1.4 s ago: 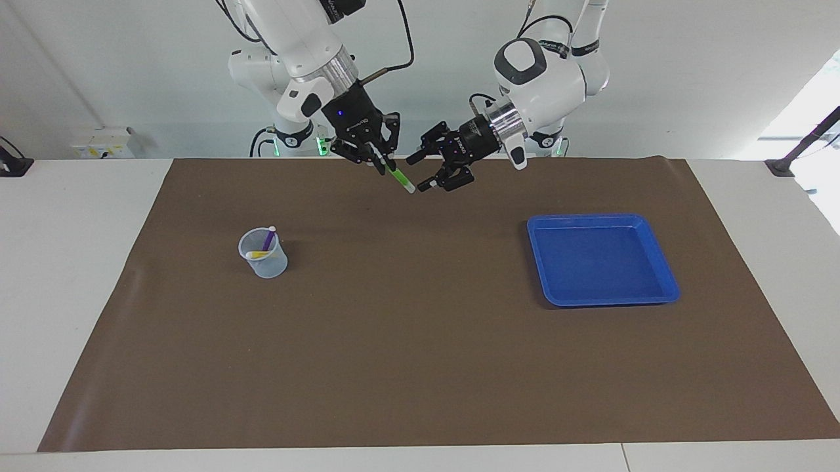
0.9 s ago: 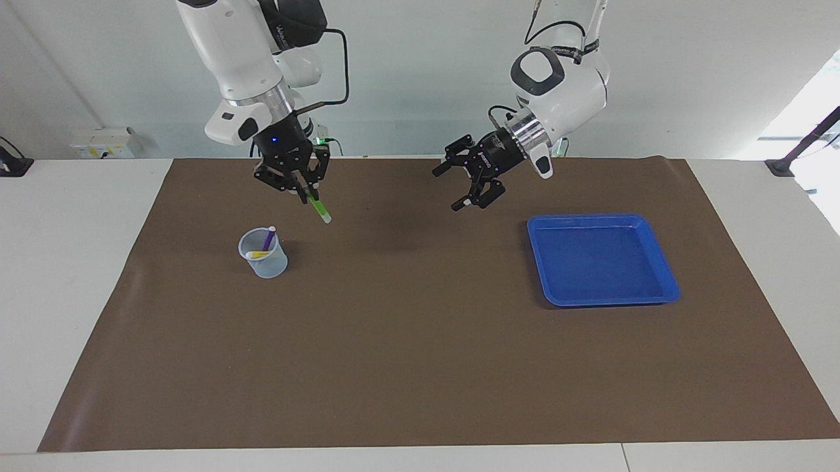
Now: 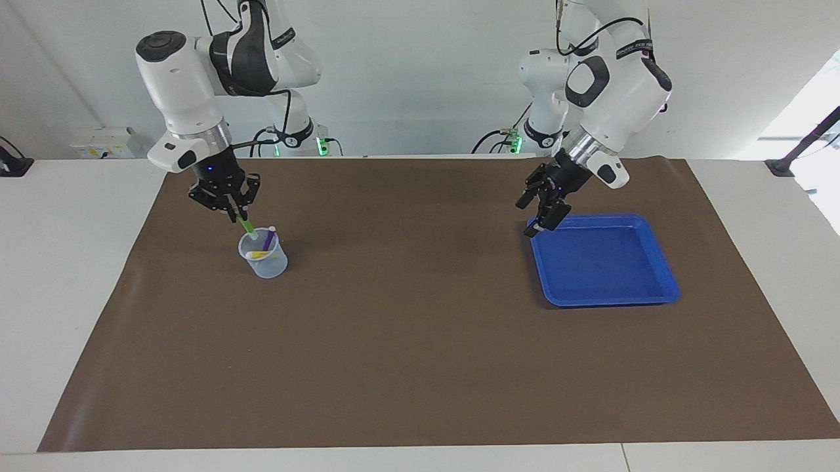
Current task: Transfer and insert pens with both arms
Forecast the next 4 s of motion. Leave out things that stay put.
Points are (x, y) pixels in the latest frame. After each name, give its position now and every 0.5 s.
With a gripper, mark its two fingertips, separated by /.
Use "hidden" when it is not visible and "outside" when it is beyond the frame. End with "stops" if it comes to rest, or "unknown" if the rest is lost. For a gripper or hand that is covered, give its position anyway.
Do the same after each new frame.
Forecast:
green pen: (244, 220) (249, 231) (254, 242) (259, 252) (259, 261) stops
robot's left gripper: (527, 234)/(518, 208) (577, 236)/(579, 214) (613, 211)/(643, 198) (619, 161)/(661, 157) (611, 175)/(653, 171) stops
robot's right gripper: (236, 219)/(244, 217) (240, 228)/(248, 227) (238, 233)/(255, 230) (212, 227)/(256, 222) (187, 192)/(233, 190) (162, 162)/(212, 163) (155, 162)/(205, 164) (158, 162)/(209, 164) (169, 163)/(219, 164)

